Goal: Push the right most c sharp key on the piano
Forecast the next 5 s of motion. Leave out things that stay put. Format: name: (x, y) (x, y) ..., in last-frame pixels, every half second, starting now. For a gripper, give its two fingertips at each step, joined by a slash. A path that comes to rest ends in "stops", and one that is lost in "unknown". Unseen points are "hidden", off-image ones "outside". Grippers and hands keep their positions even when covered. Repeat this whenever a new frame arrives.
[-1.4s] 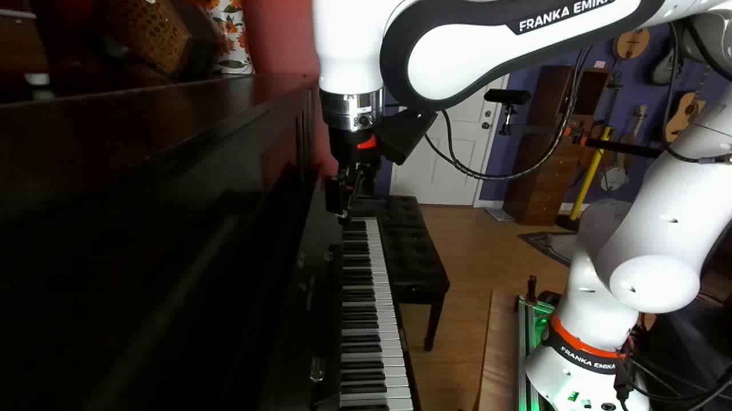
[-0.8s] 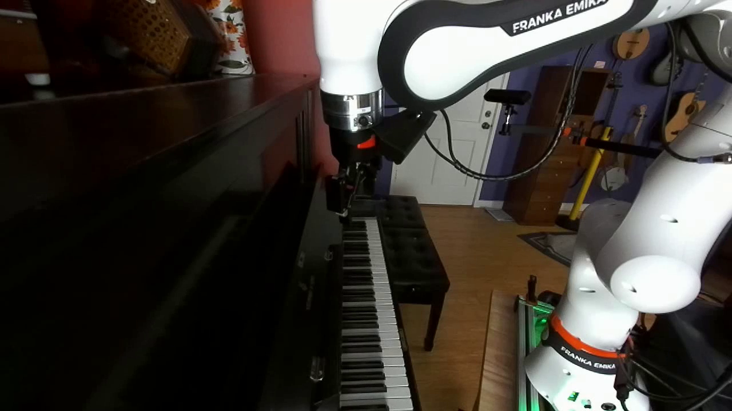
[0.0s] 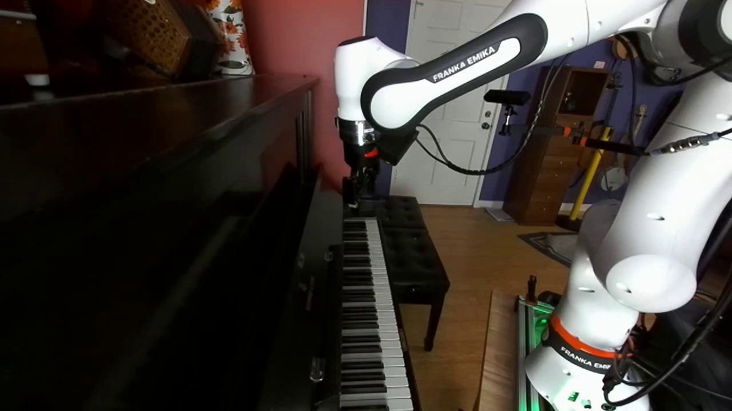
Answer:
gripper: (371, 193)/(357, 213) (385, 197)/(373, 214) (384, 197)/(373, 214) (385, 194)/(374, 213) (384, 203)/(376, 221) (388, 220)/(382, 236) (387, 220)/(381, 236) (385, 223)/(378, 238) (378, 235)/(374, 243) (370, 243)/(369, 243) (366, 242)/(366, 242)

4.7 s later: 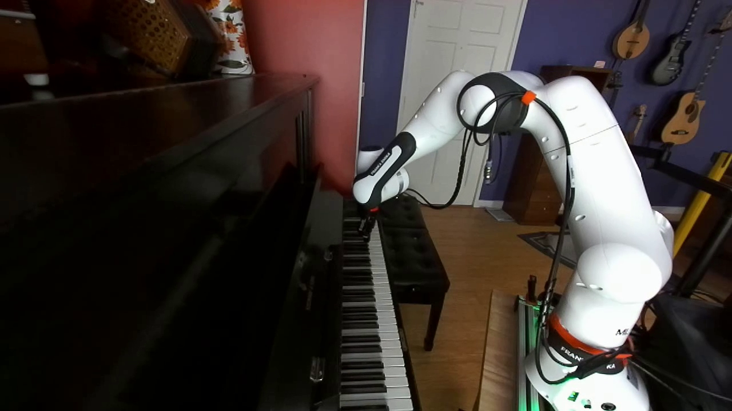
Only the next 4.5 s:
gripper: (368, 242)/(367, 243) (365, 243)/(365, 243) (364, 244)/(364, 245) (364, 246)/(364, 246) (364, 246)/(364, 246) (363, 241)/(363, 241) (366, 231)/(359, 237) (372, 216)/(361, 228) (377, 203)/(368, 216) (389, 196)/(381, 208)

